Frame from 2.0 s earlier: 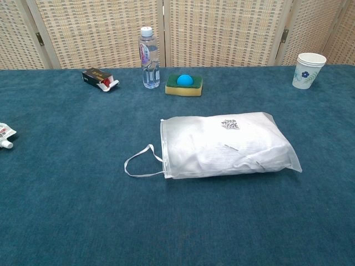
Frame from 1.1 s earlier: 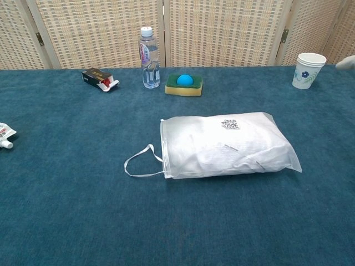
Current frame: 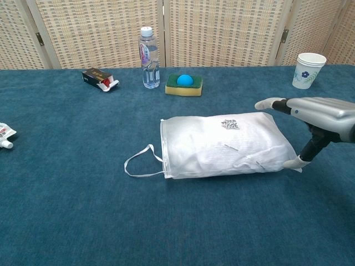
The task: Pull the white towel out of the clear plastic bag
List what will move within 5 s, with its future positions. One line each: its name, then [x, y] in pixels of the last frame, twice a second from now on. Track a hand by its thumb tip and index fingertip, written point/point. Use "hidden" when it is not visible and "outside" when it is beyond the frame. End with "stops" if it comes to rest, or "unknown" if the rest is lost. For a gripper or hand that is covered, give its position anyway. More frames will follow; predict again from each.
clear plastic bag: [227, 146] [225, 147] [222, 144] [219, 135] [210, 106] [194, 73] [185, 48] [177, 34] [169, 26] [164, 21] [163, 21]
white towel: [226, 146] [225, 147] [221, 143] [218, 134] [209, 105] [193, 72] [184, 46] [176, 32] [169, 24] [165, 20] [165, 19]
left robot hand: outside outside outside outside outside outside [47, 25]/[53, 0] [69, 16]/[73, 0] [93, 13]/[95, 0] [111, 12]/[112, 0] [118, 14]/[119, 0]
right robot hand: [283, 165]/[256, 106] [262, 168]/[237, 114] [253, 165]/[226, 112] [248, 150]/[230, 112] [245, 122]/[227, 84] [244, 93]/[220, 47] [242, 75]/[220, 18] [236, 64]/[217, 4] [232, 58]/[213, 0] [226, 55]/[208, 0] [226, 53]/[208, 0]

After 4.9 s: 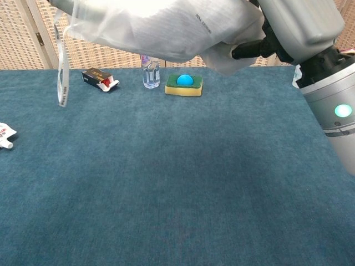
clear plastic bag: [164, 21] [160, 21] [157, 19] [153, 17] [152, 18] [155, 23] [167, 34] [178, 49] [140, 93] [104, 127] [90, 137]
white towel: [165, 19] [163, 19] [161, 17] [159, 17] [158, 18] [158, 21] [164, 31] [167, 44] [137, 85] [108, 119] [90, 131]
left robot hand: [115, 15]/[116, 0] [130, 11]/[130, 0] [139, 9]/[138, 0] [140, 1]/[140, 0] [137, 0]/[137, 0] [127, 0]/[128, 0] [109, 0]/[111, 0] [86, 6]/[88, 0] [102, 28]/[100, 18] [108, 59]/[103, 47] [77, 85]/[77, 72]
right robot hand: [226, 53]/[209, 0] [223, 53]/[205, 0] [220, 52]/[203, 0] [218, 55]/[200, 0] [217, 56]/[200, 0] [219, 59]/[202, 0] [227, 64]/[208, 5] [231, 77]/[214, 24] [234, 94]/[214, 29] [235, 109]/[213, 37] [226, 131]/[202, 76]

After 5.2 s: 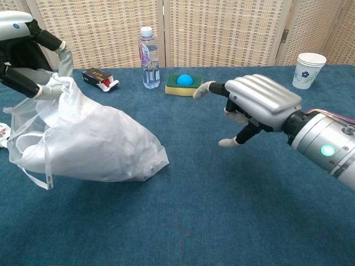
clear plastic bag: [85, 141] [84, 143] [84, 144] [83, 144] [82, 146] [80, 145] [105, 139] [152, 129] [193, 118] [238, 110] [273, 100]
white towel: [82, 136] [82, 138] [82, 139] [81, 140] [81, 141] [81, 140] [96, 135] [123, 127] [141, 120] [144, 124] [148, 129]
left robot hand: [64, 92]/[65, 78] [65, 95]/[66, 81] [66, 95]/[67, 82] [66, 95]/[68, 82] [66, 95]/[68, 82] [66, 96]/[68, 83] [67, 95]/[67, 83] [68, 90]/[65, 81] [70, 87]/[66, 78] [69, 87]/[65, 78] [69, 83]/[65, 75]
right robot hand: [219, 143]/[195, 98] [194, 155]/[178, 122] [175, 164]/[166, 138] [165, 165]/[162, 147] [158, 159]/[159, 152] [154, 154]/[156, 149] [174, 138]/[175, 132] [215, 117]/[214, 110] [256, 104]/[254, 97] [299, 91]/[296, 83] [334, 76]/[330, 68]

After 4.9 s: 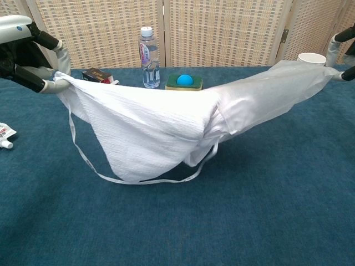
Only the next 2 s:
clear plastic bag: [271, 97] [280, 110] [275, 124] [278, 131] [280, 134]
white towel: [149, 126] [144, 141] [150, 157] [153, 158] [154, 158]
left robot hand: [69, 84]/[65, 75] [69, 81]/[65, 73] [63, 93]/[78, 37] [39, 130]/[75, 70] [21, 113]/[50, 53]
right robot hand: [332, 76]/[328, 68] [340, 75]/[337, 67] [343, 75]/[343, 5] outside outside

